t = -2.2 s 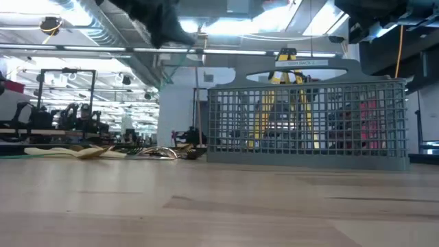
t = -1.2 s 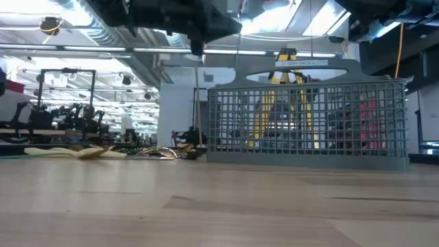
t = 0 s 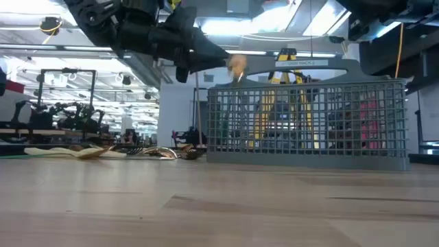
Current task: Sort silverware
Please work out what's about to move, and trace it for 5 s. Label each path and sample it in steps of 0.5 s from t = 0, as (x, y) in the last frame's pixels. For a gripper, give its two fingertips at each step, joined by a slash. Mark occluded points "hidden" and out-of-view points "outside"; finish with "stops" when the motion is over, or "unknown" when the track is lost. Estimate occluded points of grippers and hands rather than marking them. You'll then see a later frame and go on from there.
gold spoon with green handle: (230, 96) (222, 101) stops
gold fork with green handle: (155, 152) (155, 152) (155, 152) (155, 152) (155, 152) (155, 152) (155, 152) (154, 152) (151, 152) (144, 150) (143, 150)
left gripper: (230, 62)/(230, 56) (219, 69)/(227, 58) (190, 97)/(195, 91) (155, 125)/(160, 123) (134, 143)/(139, 141) (127, 151)/(132, 149) (127, 152)/(132, 151) (126, 152)/(129, 151) (132, 144)/(134, 143) (150, 126)/(153, 125) (148, 134)/(153, 132)

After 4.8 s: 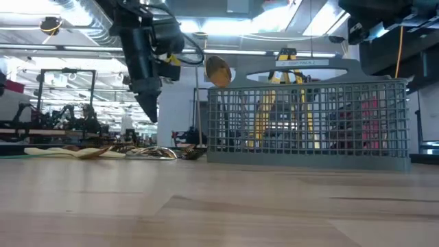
gold fork with green handle: (143, 150) (143, 150) (144, 149) (145, 149) (144, 146) (167, 104) (194, 46) (224, 21) (240, 35) (246, 50) (263, 82)
left gripper: (154, 123)/(156, 121) (141, 150)/(147, 148) (141, 151)/(146, 149) (141, 152)/(146, 151) (141, 149)/(144, 148) (163, 106)/(166, 106) (192, 47)/(195, 46) (218, 26)/(222, 24) (236, 41)/(239, 40) (244, 53)/(247, 52) (245, 58)/(250, 53)

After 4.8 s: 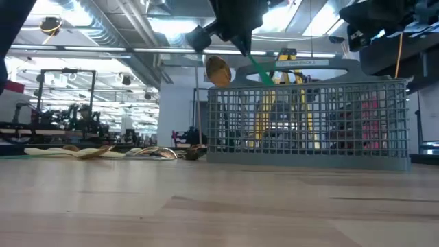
gold fork with green handle: (250, 57) (283, 119) stops
gold spoon with green handle: (174, 153) (174, 153) (174, 153) (174, 153) (174, 153) (174, 153) (174, 153) (174, 153) (174, 153) (174, 152) (175, 143)
left gripper: (246, 56)/(249, 55) (244, 60)/(252, 51) (239, 59)/(248, 51) (203, 56)/(208, 51) (183, 103)/(186, 100) (178, 139)/(182, 136) (178, 150)/(182, 148) (180, 153)/(184, 151) (178, 154)/(182, 153) (177, 154)/(180, 153) (176, 145)/(179, 145)

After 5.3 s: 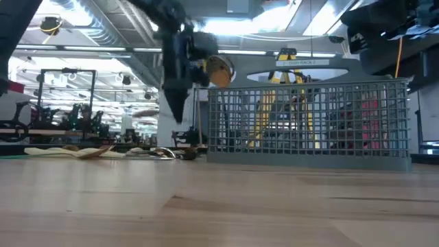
gold spoon with green handle: (179, 117) (182, 53) (189, 25) (197, 27) (208, 30) (221, 34) (229, 37) (230, 38) (230, 38) (229, 38) (230, 43)
left gripper: (178, 123)/(180, 122) (180, 59)/(182, 58) (193, 34)/(196, 33) (201, 35)/(204, 33) (210, 36)/(213, 34) (219, 39)/(222, 36) (225, 41)/(229, 38) (227, 42)/(230, 39) (227, 42)/(230, 39) (227, 43)/(230, 40) (221, 49)/(233, 40)
right gripper: (340, 17)/(342, 14) (340, 17)/(342, 14) (340, 17)/(342, 14) (313, 12)/(317, 9) (282, 16)/(288, 13) (246, 34)/(255, 29) (225, 46)/(236, 39) (226, 48)/(234, 42) (226, 48)/(230, 44) stops

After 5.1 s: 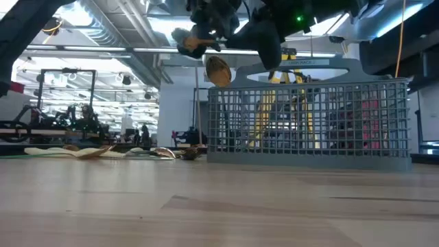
gold spoon with green handle: (230, 45) (231, 47) (244, 36) (250, 9) (254, 4) (245, 14) (236, 29) (232, 38) (232, 42) (232, 45) (233, 52)
left gripper: (219, 51)/(234, 40) (212, 55)/(234, 43) (207, 40)/(214, 28) (195, 32)/(202, 28) (201, 28)/(210, 25) (210, 38)/(219, 36) (213, 37)/(223, 36) (214, 37)/(224, 36) (215, 41)/(224, 40) stops
right gripper: (224, 47)/(227, 44) (224, 48)/(227, 45) (241, 38)/(244, 35) (249, 13)/(252, 10) (255, 10)/(258, 7) (245, 18)/(248, 15) (232, 33)/(235, 30) (228, 42)/(230, 39) (227, 47)/(230, 44) (227, 52)/(230, 49) (227, 53)/(230, 49)

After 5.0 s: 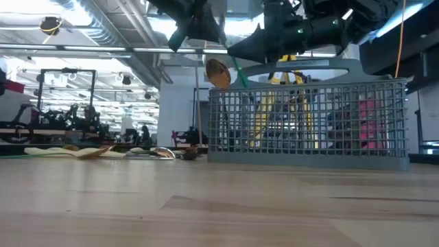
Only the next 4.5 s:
gold fork with green handle: (283, 121) (283, 121) (283, 121) (286, 121) (294, 120) (294, 120) (290, 120) (285, 120) stops
gold spoon with green handle: (233, 52) (254, 110) (254, 110) (257, 112) (259, 112) (259, 112) (261, 106) (257, 70) (247, 43) (238, 70)
grey cutlery basket: (307, 116) (309, 116) (309, 116) (311, 117) (320, 115) (320, 115) (317, 115) (311, 115) stops
left gripper: (217, 43)/(226, 40) (219, 40)/(228, 38) (219, 40)/(228, 38) (210, 49)/(219, 48) (203, 78)/(206, 74) (204, 73)/(209, 69) (204, 73)/(208, 69) (197, 78)/(201, 74) (190, 94)/(194, 90) (195, 112)/(198, 108)
right gripper: (227, 53)/(230, 49) (228, 54)/(233, 50) (244, 75)/(248, 71) (257, 86)/(261, 84) (256, 56)/(262, 58) (248, 86)/(257, 84) (255, 77)/(260, 76) (257, 43)/(261, 43) (252, 26)/(256, 27) (244, 49)/(249, 50)

